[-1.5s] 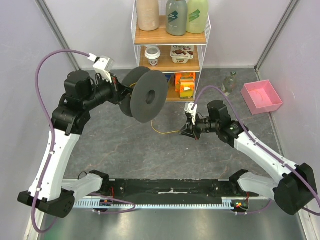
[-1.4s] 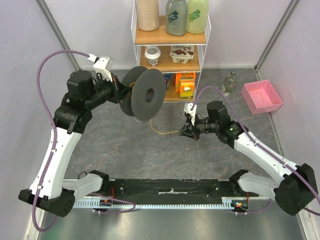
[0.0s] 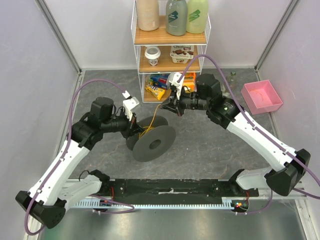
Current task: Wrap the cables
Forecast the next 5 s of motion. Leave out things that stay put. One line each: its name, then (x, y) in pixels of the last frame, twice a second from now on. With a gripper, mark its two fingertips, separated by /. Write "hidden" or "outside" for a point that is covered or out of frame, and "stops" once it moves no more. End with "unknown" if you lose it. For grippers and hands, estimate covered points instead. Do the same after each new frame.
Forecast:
dark grey spool: (150, 139) (152, 128) (154, 117) (151, 109) (149, 106) (148, 107) (147, 110) (147, 113) (143, 117) (139, 120) (137, 121)
thin yellow cable: (150, 127) hidden hidden hidden hidden hidden hidden (146, 119) (142, 122) (139, 122) (138, 123)
robot's left gripper: (144, 129)/(144, 129) (142, 117)/(142, 117) (141, 111)/(141, 111) (138, 107)/(138, 107) (137, 108)/(137, 108) (136, 106)/(136, 106) (136, 105)/(136, 105) (134, 115)/(134, 115) (130, 123)/(130, 123) (127, 121)/(127, 121) (125, 118)/(125, 118)
robot's right gripper: (160, 106)/(160, 106) (169, 111)/(169, 111) (171, 111)/(171, 111) (170, 109)/(170, 109) (171, 111)/(171, 111) (169, 108)/(169, 108) (161, 111)/(161, 111) (161, 123)/(161, 123) (157, 132)/(157, 132) (152, 132)/(152, 132) (148, 131)/(151, 130)

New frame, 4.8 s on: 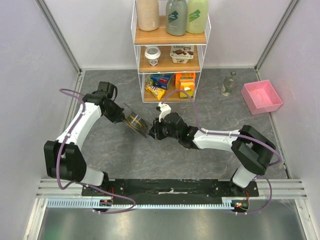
dark grey spool: (137, 121) (137, 121) (141, 122) (142, 126) (142, 127) (142, 127) (142, 127) (142, 127) (142, 127) (145, 131) (150, 137)
thin yellow cable: (137, 123) (143, 127) (147, 130) (149, 132) (149, 132) (149, 132) (149, 132) (149, 134) (147, 135) (144, 138) (144, 138)
robot's left gripper: (124, 120)/(124, 120) (126, 118)/(126, 118) (131, 118)/(131, 118) (131, 123)/(131, 123) (131, 124)/(131, 124) (131, 125)/(131, 125) (131, 125)/(131, 125) (131, 125)/(131, 125) (131, 123)/(131, 123) (135, 126)/(135, 126) (143, 126)/(143, 126)
robot's right gripper: (149, 132)/(151, 131) (145, 132)/(150, 128) (150, 129)/(157, 119) (177, 118)/(184, 114) (173, 124)/(180, 121) (170, 124)/(177, 122) (171, 124)/(177, 123) (175, 126)/(175, 126) (155, 132)/(155, 132) (135, 136)/(135, 136) (131, 120)/(131, 120)

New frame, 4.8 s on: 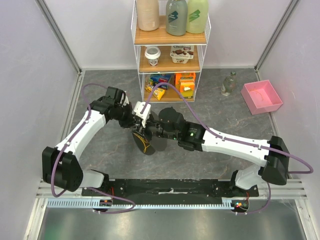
dark grey spool: (149, 135) (151, 140) (154, 144) (156, 136) (158, 136) (158, 136) (156, 135) (154, 136) stops
thin yellow cable: (144, 142) (144, 135) (150, 133) hidden hidden hidden hidden hidden hidden hidden hidden
robot's left gripper: (140, 126)/(140, 126) (145, 130)/(145, 130) (148, 132)/(148, 132) (147, 125)/(147, 125) (148, 128)/(148, 128) (149, 131)/(149, 131) (147, 127)/(149, 125) (136, 126)/(142, 120) (128, 124)/(133, 116) (127, 123)/(132, 116) (123, 123)/(131, 113)
robot's right gripper: (130, 128)/(130, 128) (134, 115)/(134, 115) (142, 111)/(142, 111) (158, 107)/(158, 107) (162, 114)/(162, 114) (164, 121)/(164, 121) (164, 123)/(164, 123) (166, 122)/(166, 122) (165, 124)/(165, 124) (167, 123)/(169, 123) (174, 117)/(182, 118)

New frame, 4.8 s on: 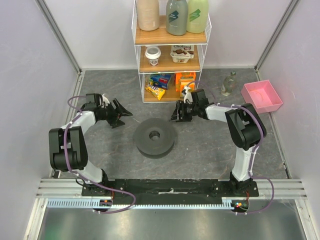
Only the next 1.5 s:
robot's left gripper: (125, 123)/(132, 115) (120, 123)/(129, 113) (112, 111)/(122, 104) (99, 114)/(115, 115)
robot's right gripper: (170, 119)/(177, 120) (179, 112)/(189, 114) (189, 105)/(202, 104) (210, 112)/(227, 109)

